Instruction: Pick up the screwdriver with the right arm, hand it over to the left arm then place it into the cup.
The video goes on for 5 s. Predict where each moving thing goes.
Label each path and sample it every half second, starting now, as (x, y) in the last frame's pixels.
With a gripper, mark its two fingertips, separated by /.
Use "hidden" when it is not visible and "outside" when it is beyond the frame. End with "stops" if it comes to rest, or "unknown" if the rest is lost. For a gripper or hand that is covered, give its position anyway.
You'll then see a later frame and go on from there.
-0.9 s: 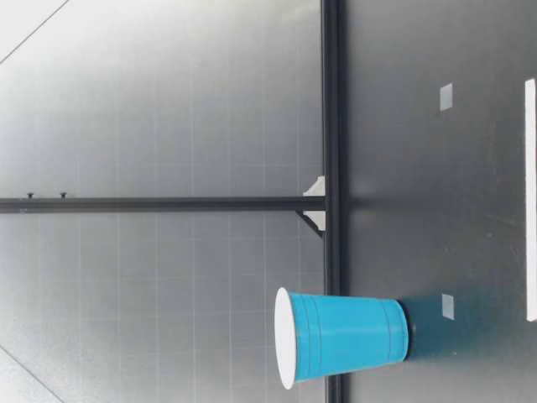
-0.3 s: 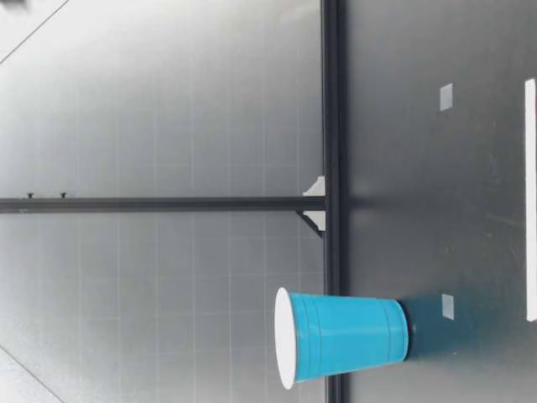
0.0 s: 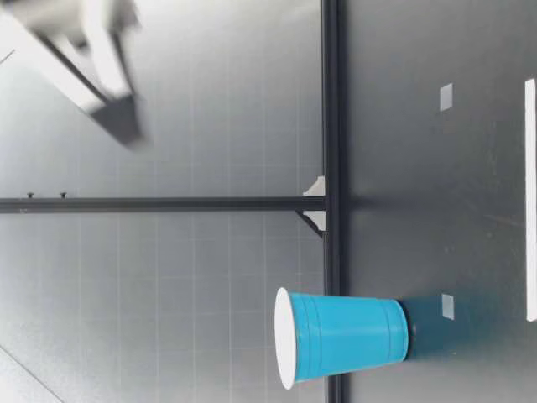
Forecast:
yellow-handled screwdriver: hidden hidden hidden hidden hidden hidden hidden (131, 303) (124, 330) (117, 346) (115, 346)
right gripper: (137, 147)/(141, 141) (378, 284)/(374, 277) (509, 317)/(502, 311) outside outside outside outside (138, 310)/(149, 299) (130, 339)/(141, 327) (123, 357)/(134, 345) (121, 357)/(132, 345)
left gripper: outside outside outside outside outside outside outside outside (44, 401)/(73, 375) (45, 373)/(72, 352) (47, 349)/(64, 339)

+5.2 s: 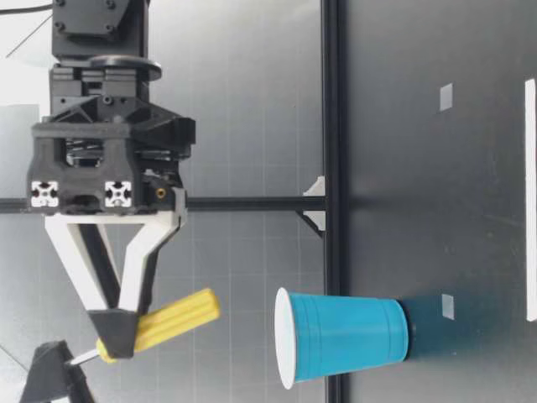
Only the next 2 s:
yellow-handled screwdriver: (115, 346) (128, 353) (165, 345) (190, 340) (219, 332)
right gripper: (121, 358)/(132, 345) (116, 336)/(141, 314) (73, 232)/(103, 227) (63, 190)/(96, 192) (63, 190)/(96, 192)
left gripper: (48, 345)/(59, 342) (56, 349)/(66, 345) (121, 334)/(128, 332) (159, 328)/(164, 327) (190, 320)/(196, 318)

